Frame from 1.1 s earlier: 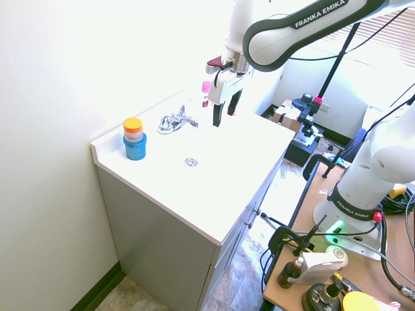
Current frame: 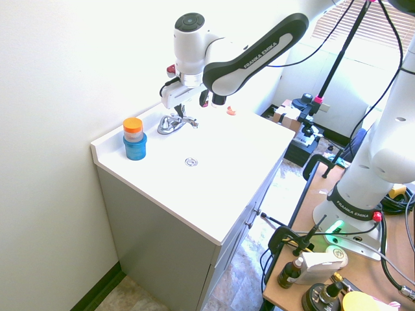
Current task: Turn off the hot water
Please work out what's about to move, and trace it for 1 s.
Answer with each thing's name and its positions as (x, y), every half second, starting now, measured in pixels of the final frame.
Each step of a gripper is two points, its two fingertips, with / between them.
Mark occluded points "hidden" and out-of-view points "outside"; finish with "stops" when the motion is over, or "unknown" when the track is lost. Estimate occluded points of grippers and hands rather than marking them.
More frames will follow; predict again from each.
robot gripper: (182, 117)/(202, 106) (175, 119)/(196, 108) (163, 121)/(183, 110)

